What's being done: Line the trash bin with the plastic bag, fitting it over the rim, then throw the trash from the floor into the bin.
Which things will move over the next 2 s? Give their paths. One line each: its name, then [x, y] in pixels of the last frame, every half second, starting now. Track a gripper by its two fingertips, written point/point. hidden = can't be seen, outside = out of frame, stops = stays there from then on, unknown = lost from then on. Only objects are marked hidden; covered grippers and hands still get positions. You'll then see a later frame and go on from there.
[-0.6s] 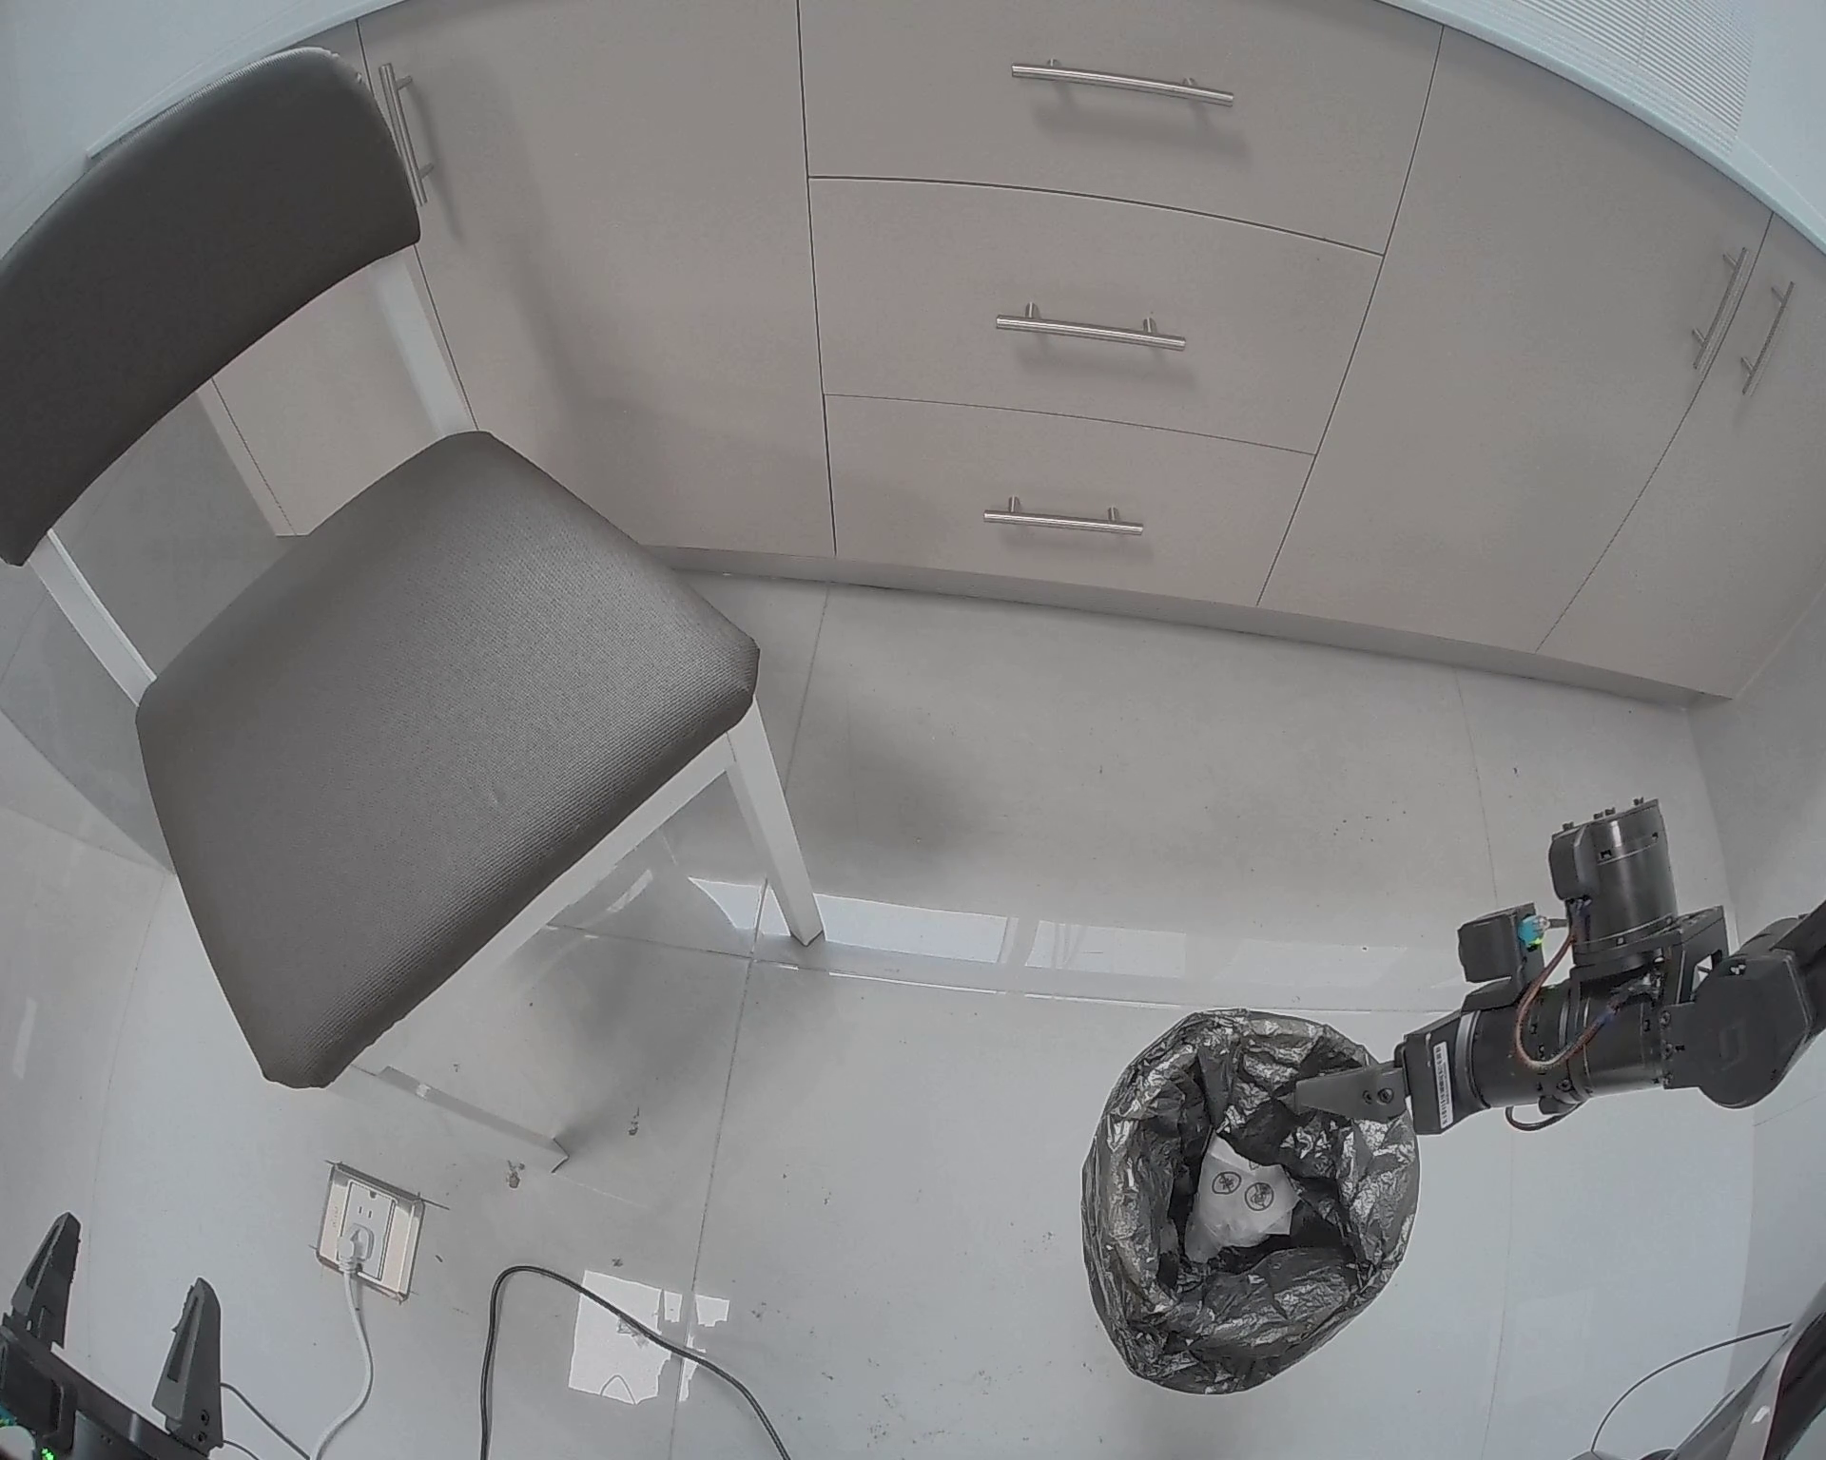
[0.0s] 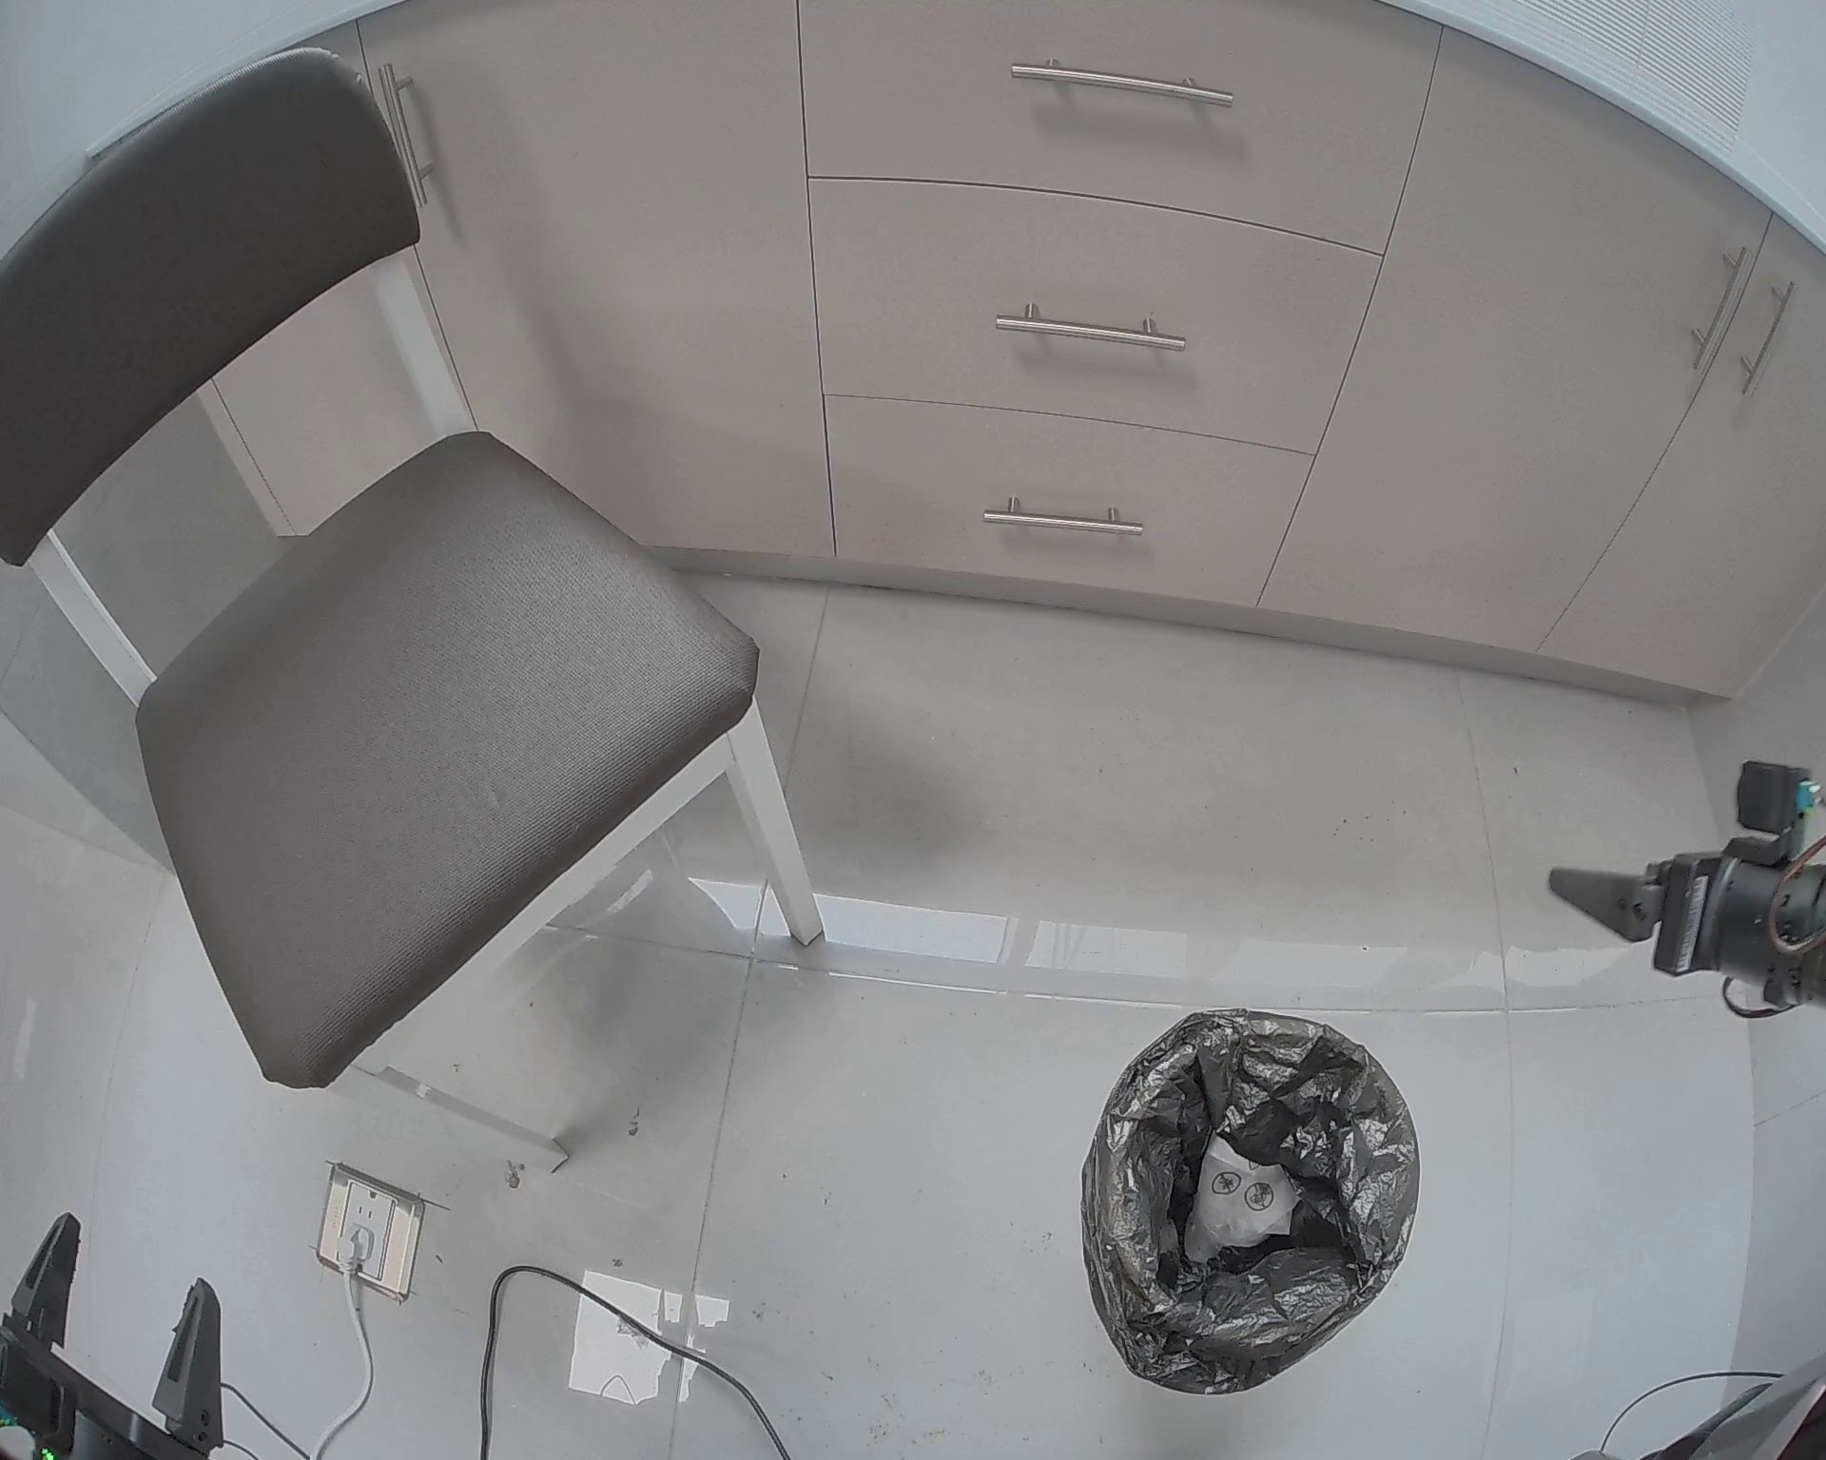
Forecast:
robot's right gripper: [1560, 872]/[1653, 866] [1816, 901]/outside outside [1750, 1221]/outside [1709, 1238]/[1808, 1163]

